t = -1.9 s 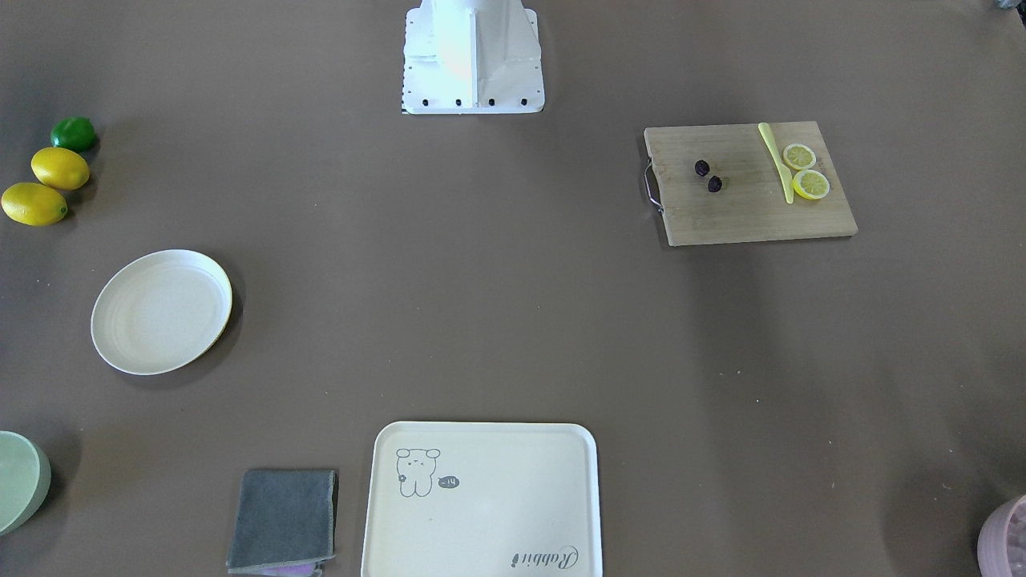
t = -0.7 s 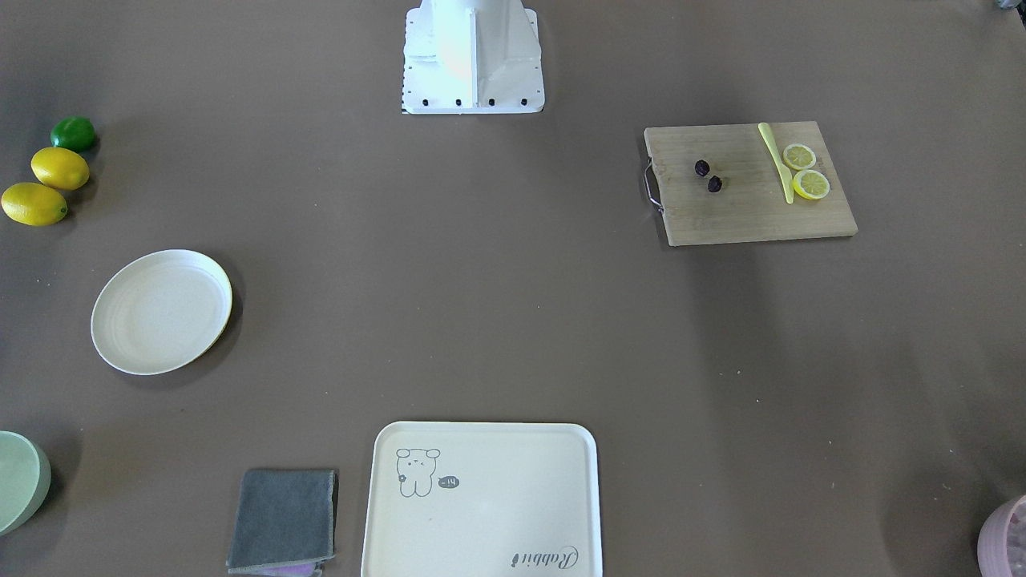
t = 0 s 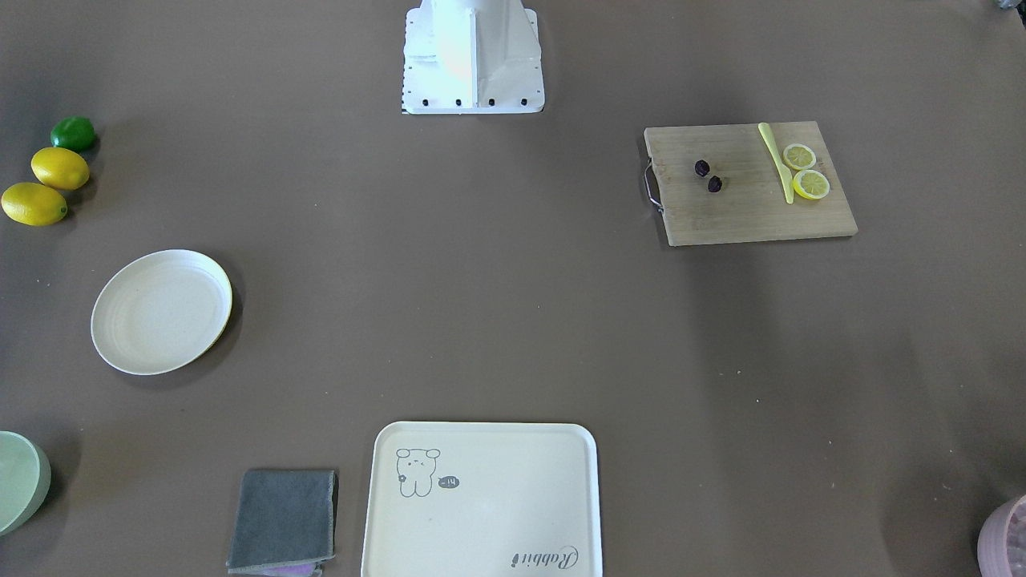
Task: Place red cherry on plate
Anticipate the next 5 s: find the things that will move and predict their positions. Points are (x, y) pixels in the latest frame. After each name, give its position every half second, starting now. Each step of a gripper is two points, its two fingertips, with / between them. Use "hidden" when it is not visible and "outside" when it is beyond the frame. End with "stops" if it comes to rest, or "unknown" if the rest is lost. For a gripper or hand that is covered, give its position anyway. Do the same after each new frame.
white round plate: (162, 313) (162, 313) (162, 313) (162, 313) (162, 313) (162, 313) (162, 313) (177, 310) (207, 304) (333, 272) (417, 249)
robot's left gripper: outside outside outside outside/(1024, 171) outside/(1005, 178) outside/(1006, 179) outside/(1006, 178) outside/(1006, 178) outside/(999, 184) (957, 206)/(906, 199) (810, 203)/(765, 208)
robot's right gripper: outside outside outside outside (72, 302)/(14, 324) (111, 311)/(55, 334) (128, 315)/(77, 336) (111, 326)/(106, 328) (133, 320)/(130, 321) (275, 272)/(273, 273) (374, 248)/(372, 249)

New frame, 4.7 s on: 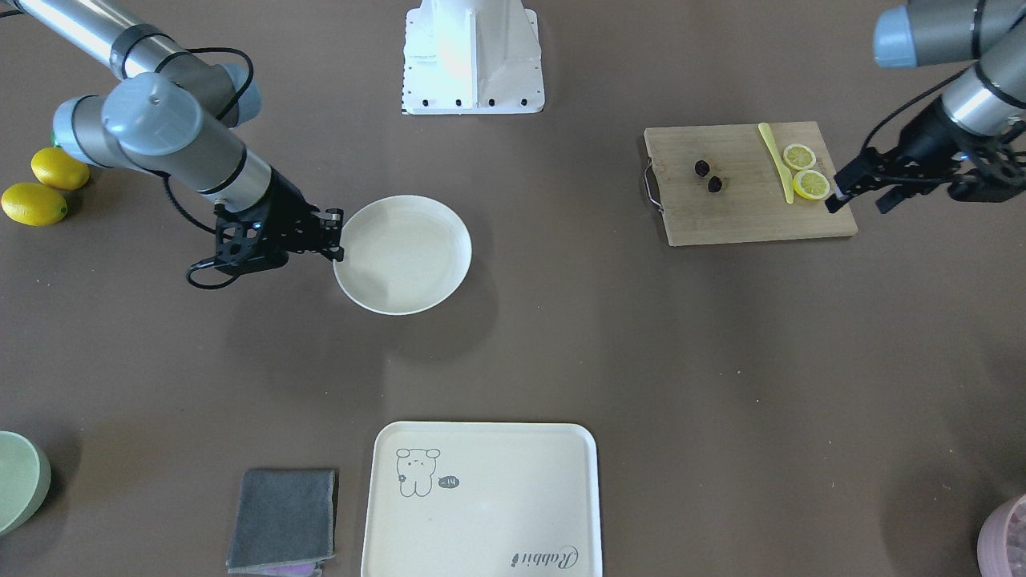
white round plate: (402, 255) (431, 243) (457, 232) (461, 231) stops
pair of dark red cherries: (709, 176) (709, 176) (709, 176) (709, 176) (709, 176) (693, 179) (653, 186) (613, 194) (536, 200) (506, 218) (483, 239)
robot's left gripper: (879, 210)/(832, 209) (767, 192)/(725, 200) (744, 185)/(702, 192) (741, 184)/(702, 191) (733, 183)/(700, 189) (720, 183)/(700, 186) (698, 186)/(692, 187) (621, 196)/(614, 196) (538, 203)/(532, 204) (491, 205)/(485, 205) (481, 203)/(451, 202)
robot's right gripper: (339, 257)/(337, 257) (386, 245)/(383, 245) (399, 234)/(397, 235) (409, 226)/(407, 227) (421, 230)/(402, 235) (423, 232)/(374, 244) (403, 248)/(351, 258) (349, 276)/(295, 286) (304, 291)/(249, 300) (228, 310)/(169, 320) (150, 309)/(89, 320)

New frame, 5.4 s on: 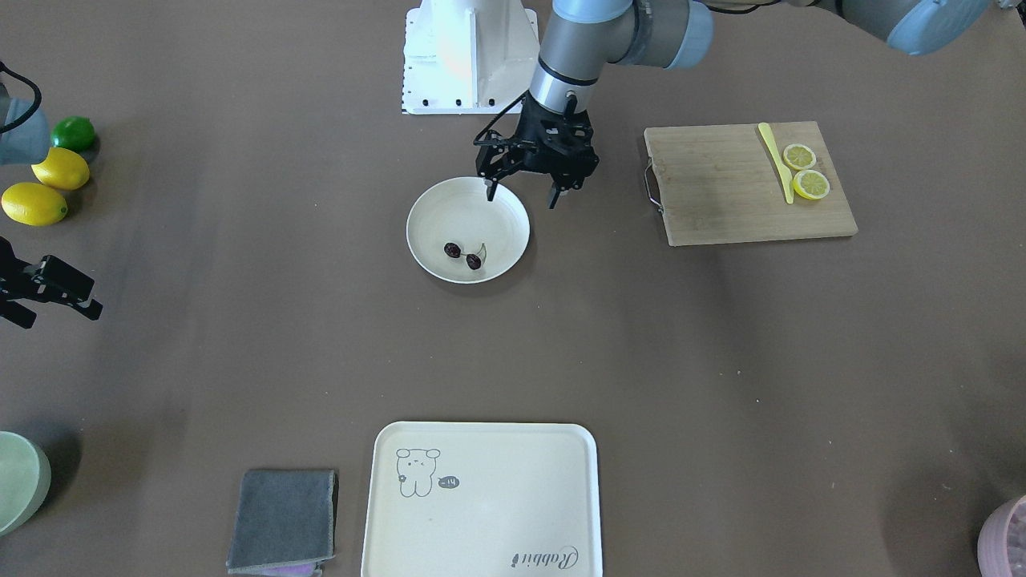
robot's left gripper: (549, 208)/(494, 201) (700, 244)/(642, 231) (960, 239)/(893, 221) outside/(1020, 199) outside outside outside outside stops
robot's right gripper: (96, 314)/(34, 322) (11, 312)/outside outside outside outside outside outside outside outside outside outside

